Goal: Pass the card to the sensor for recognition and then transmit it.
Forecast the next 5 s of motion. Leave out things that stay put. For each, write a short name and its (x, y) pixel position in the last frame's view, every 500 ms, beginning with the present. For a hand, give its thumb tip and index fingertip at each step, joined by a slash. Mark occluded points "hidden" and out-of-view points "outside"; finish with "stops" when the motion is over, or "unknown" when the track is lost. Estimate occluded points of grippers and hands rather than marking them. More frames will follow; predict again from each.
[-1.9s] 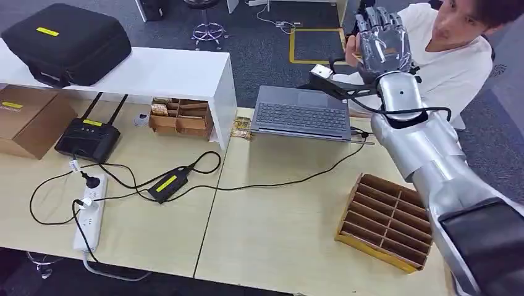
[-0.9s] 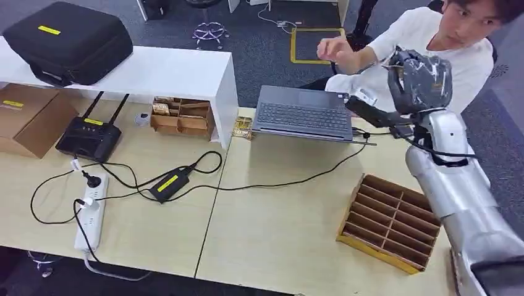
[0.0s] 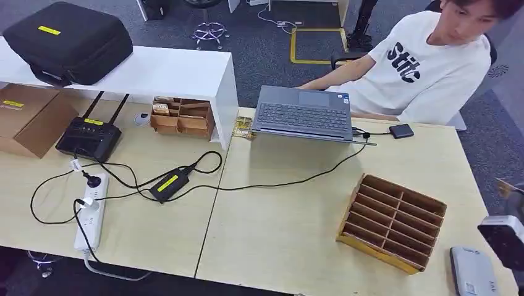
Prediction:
gold printed card: (509, 189) (493, 222) (504, 240) (508, 248) hidden (494, 262) (501, 237) (481, 180) (319, 90) (344, 108) (368, 126)
gold printed card: hidden hidden hidden (347, 44) hidden (427, 213) (427, 212) (426, 211) hidden hidden hidden
right robot hand: (517, 195)/(522, 188) (501, 222)/(503, 214) (506, 239)/(506, 227) (507, 250)/(508, 240) (502, 261)/(504, 253) (496, 263)/(488, 252) (504, 238)/(502, 226) (481, 180)/(489, 172) (316, 92)/(320, 80) (329, 111)/(341, 75) (341, 129)/(362, 70)
human hand on the left: (303, 87)/(295, 91) (297, 85)/(290, 87) (299, 85)/(290, 87) (358, 57)/(354, 63) (411, 188)/(425, 198) (340, 106)/(339, 114) (260, 106)/(259, 115) (355, 87)/(352, 101) (318, 84)/(311, 100) (343, 99)/(338, 112) (369, 114)/(364, 125)

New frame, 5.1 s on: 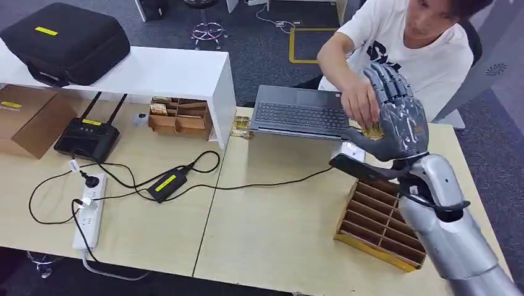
gold printed card: hidden hidden hidden hidden hidden hidden hidden (428, 197) (422, 170) (395, 131) (344, 109)
right robot hand: (344, 133)/(366, 70) (379, 171)/(404, 113) (388, 189)/(411, 135) (391, 204)/(410, 150) (401, 212)/(422, 159) (426, 222)/(445, 167) (433, 212)/(440, 184) (439, 200)/(437, 192) (438, 172)/(436, 165) (409, 134)/(407, 125) (351, 112)/(349, 102)
human hand on the left: (374, 117)/(369, 128) (388, 175)/(379, 185) (363, 147)/(350, 155) (297, 46)/(292, 44) (287, 84)/(280, 86) (292, 85)/(284, 87) (292, 85)/(285, 87) (292, 79)/(286, 81) (309, 65)/(302, 68) (371, 98)/(351, 112) (337, 99)/(331, 112)

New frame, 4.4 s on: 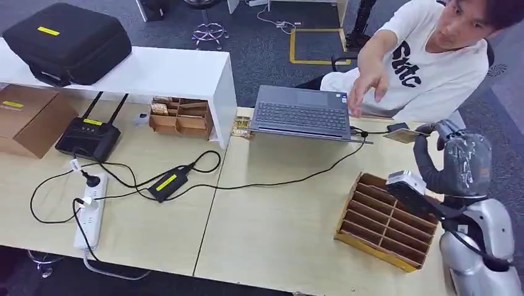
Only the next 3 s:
gold printed card: (405, 136) (354, 114) (312, 105) (242, 124) stops
right robot hand: (421, 138)/(418, 129) (362, 117)/(360, 106) (342, 127)/(337, 92) (360, 164)/(395, 106) (418, 183)/(477, 126) outside outside
human hand on the left: (378, 98)/(355, 112) (344, 99)/(335, 112) (310, 97)/(309, 112) (246, 118)/(239, 122) (256, 113)/(249, 112) (286, 96)/(280, 97) (305, 86)/(298, 88)

